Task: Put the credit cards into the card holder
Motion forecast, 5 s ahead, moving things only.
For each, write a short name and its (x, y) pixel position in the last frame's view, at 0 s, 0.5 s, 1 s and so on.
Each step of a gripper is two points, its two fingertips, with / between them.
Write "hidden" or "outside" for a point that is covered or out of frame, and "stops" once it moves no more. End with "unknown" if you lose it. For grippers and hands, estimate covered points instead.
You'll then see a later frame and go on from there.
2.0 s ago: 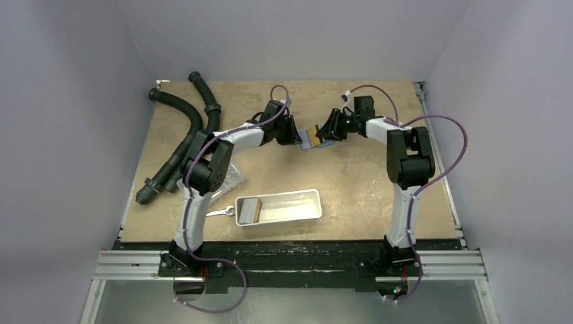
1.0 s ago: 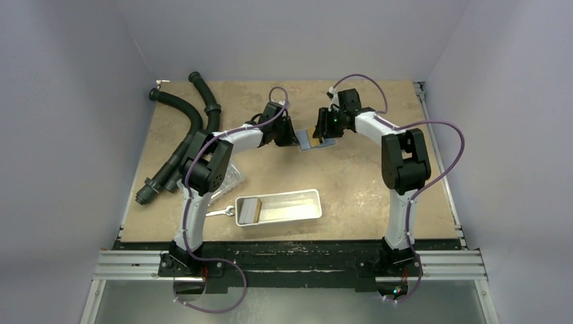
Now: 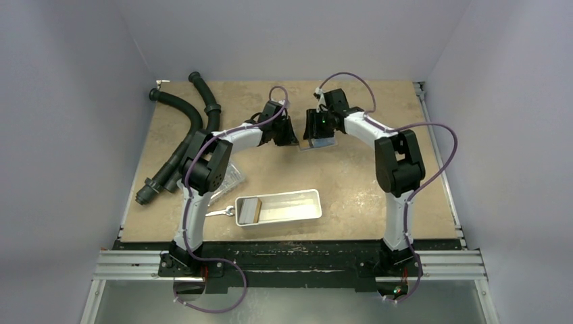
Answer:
tan card holder with blue sleeves: (316, 138) (316, 138) (315, 138) (314, 138) (314, 138) (314, 138) (310, 136) (306, 134) (300, 136) stops
robot's left gripper: (297, 143)/(298, 143) (289, 142)/(300, 140) (286, 140)/(296, 139) (287, 138)/(291, 138) (279, 140)/(290, 139) (282, 140)/(292, 139) (287, 143)/(289, 142) (289, 144)/(291, 143) (282, 148)/(290, 148) (272, 137)/(282, 134) (277, 137)/(282, 135)
robot's right gripper: (306, 137)/(316, 136) (327, 124)/(337, 126) (319, 135)/(332, 135) (327, 133)/(331, 133) (324, 133)/(337, 135) (330, 135)/(342, 140) (322, 135)/(330, 141) (309, 132)/(315, 136) (301, 131)/(308, 135) (297, 129)/(301, 131) (295, 138)/(297, 139)

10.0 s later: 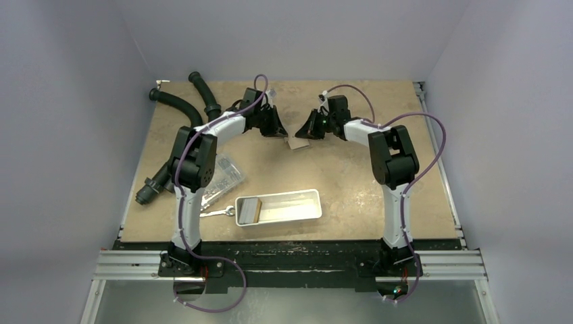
robot's left gripper: (286, 135)/(287, 134) (289, 134)/(290, 134) (292, 133)/(292, 133) (293, 133)/(293, 133) (295, 133)/(295, 133) (294, 136)/(295, 135) (293, 137)/(294, 136) (292, 140)/(293, 139) (292, 141)/(293, 140) (296, 145)/(302, 143) (265, 122)/(284, 117)
robot's right gripper: (297, 136)/(297, 136) (297, 136)/(297, 136) (297, 136)/(297, 136) (297, 136)/(297, 136) (297, 136)/(297, 136) (297, 136)/(297, 136) (297, 136)/(297, 136) (296, 137)/(296, 137) (296, 137)/(296, 137) (296, 138)/(296, 138) (298, 131)/(310, 132)

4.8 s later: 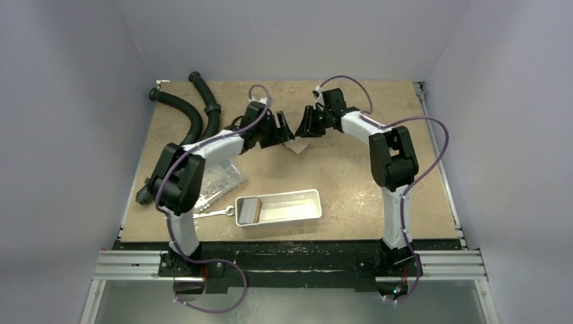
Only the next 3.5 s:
tan card holder with blue sleeves: (296, 141) (295, 141) (293, 140) (297, 128) (310, 109) (325, 96) stops
robot's left gripper: (279, 142)/(294, 137) (255, 116)/(276, 114) (252, 125)/(273, 124) (255, 123)/(275, 123) (256, 125)/(276, 124) (256, 125)/(276, 124) (250, 120)/(271, 120) (198, 83)/(225, 88)
robot's right gripper: (297, 134)/(302, 135) (296, 132)/(315, 126) (293, 142)/(310, 137) (295, 137)/(302, 138) (315, 107)/(323, 109) (323, 91)/(341, 95) (342, 71)/(368, 76) (397, 99)/(428, 100)

